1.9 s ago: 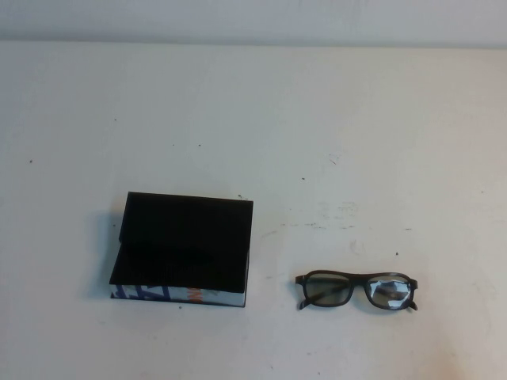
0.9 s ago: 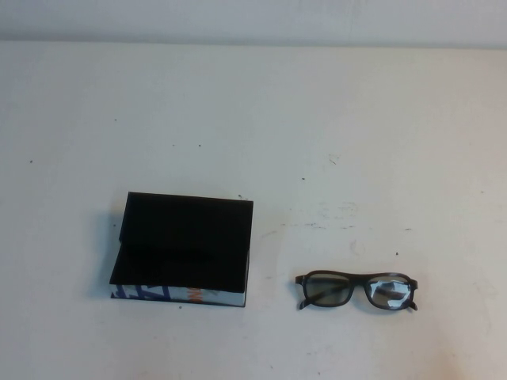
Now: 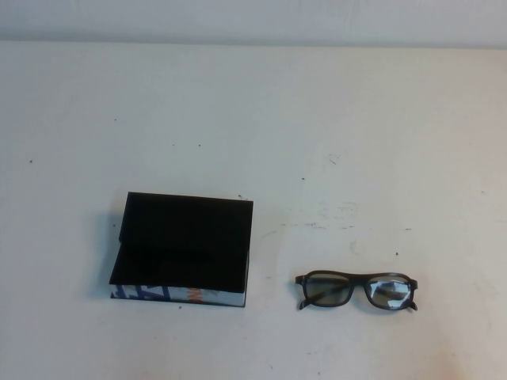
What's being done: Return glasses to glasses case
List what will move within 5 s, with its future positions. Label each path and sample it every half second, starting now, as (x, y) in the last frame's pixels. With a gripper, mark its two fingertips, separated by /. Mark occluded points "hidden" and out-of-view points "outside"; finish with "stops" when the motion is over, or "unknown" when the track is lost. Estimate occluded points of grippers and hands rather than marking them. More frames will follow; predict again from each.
dark-framed glasses: (356, 290) (356, 290) (356, 290) (356, 290) (356, 290) (356, 290) (356, 290) (356, 289) (356, 285) (358, 281) (340, 271)
robot's right gripper: outside outside outside (495, 331)/(495, 331) (430, 322)/(430, 322) (356, 284)/(357, 278) (361, 290)/(358, 263) (359, 293)/(356, 268) (361, 293)/(359, 273) (362, 282)/(362, 280) (354, 280)/(354, 278)

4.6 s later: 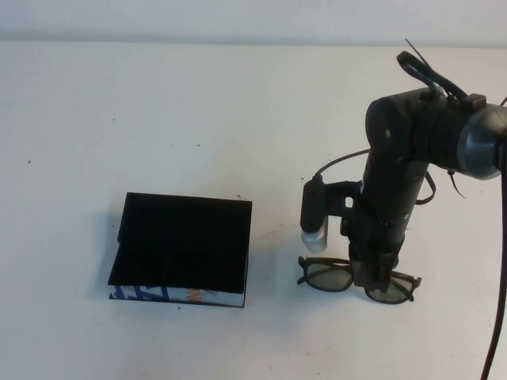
dark-framed glasses: (359, 280) (336, 268) (232, 254) (186, 255) (183, 261) (185, 266) stops
robot's right gripper: (362, 282)/(362, 280) (347, 271)/(347, 269) (237, 252)/(237, 250) (180, 255)/(181, 253) (186, 263)/(186, 261) (187, 265)/(187, 263) (186, 265)/(186, 263) (189, 268)/(189, 266) (188, 278)/(190, 257) (186, 259)/(187, 234) (204, 199)/(205, 197)

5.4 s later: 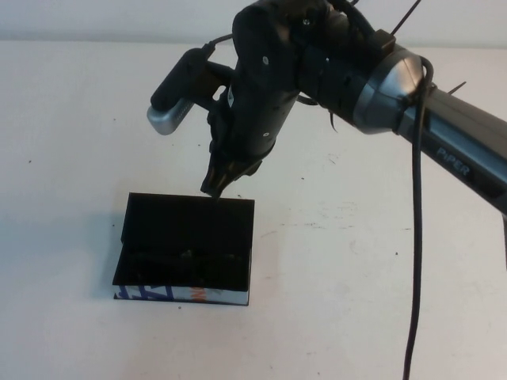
robot's left gripper: outside outside outside (117, 280)/(118, 281) (175, 300)/(175, 300) (186, 263)/(186, 263) (186, 257)/(186, 257) (186, 247)/(186, 247) (181, 246)/(181, 246) (185, 314)/(185, 314) (202, 322)/(202, 322)
robot's right gripper: (231, 170)/(231, 170) (222, 176)/(222, 176) (230, 170)/(230, 170) (252, 147)/(252, 147) (241, 162)/(241, 162) (243, 173)/(243, 173) (244, 177)/(244, 177) (245, 177)/(245, 177) (239, 167)/(239, 167) (234, 170)/(234, 170) (233, 194)/(233, 194)

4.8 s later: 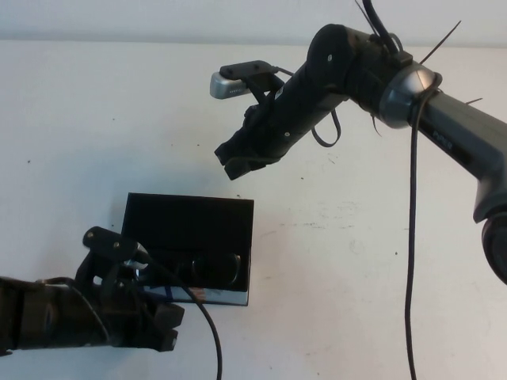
black glasses case with patterned sides: (185, 249) (185, 253) (185, 254) (185, 256) (183, 259) (179, 278) stops
robot's left gripper: (197, 320)/(197, 321) (203, 322)/(203, 323) (203, 323)/(203, 323) (203, 323)/(203, 323) (203, 323)/(203, 323) (180, 313)/(180, 313) (127, 270)/(127, 270) (32, 241)/(32, 241) outside (12, 318)/(12, 318) (6, 315)/(6, 315)
robot's right gripper: (232, 172)/(232, 172) (232, 194)/(232, 194) (228, 184)/(228, 184) (223, 207)/(223, 207) (212, 211)/(212, 211) (187, 241)/(187, 241) (173, 266)/(173, 266) (173, 275)/(173, 275) (176, 193)/(176, 192) (302, 233)/(302, 233) (408, 334)/(408, 334)

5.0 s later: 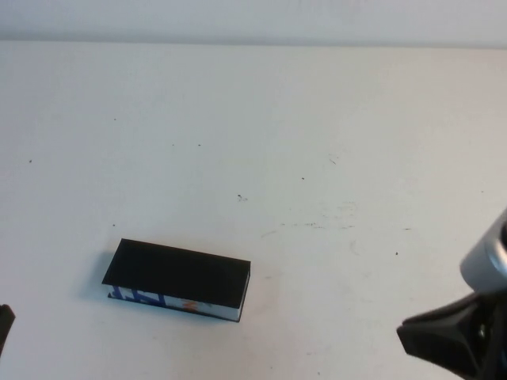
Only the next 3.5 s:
robot's left gripper: (6, 315)/(6, 315) (6, 315)/(6, 315) (5, 314)/(5, 314) (5, 314)/(5, 314) (5, 314)/(5, 314) (4, 313)/(4, 313) outside outside
robot's right gripper: (408, 334)/(408, 334) (430, 378)/(430, 378) outside outside outside stops

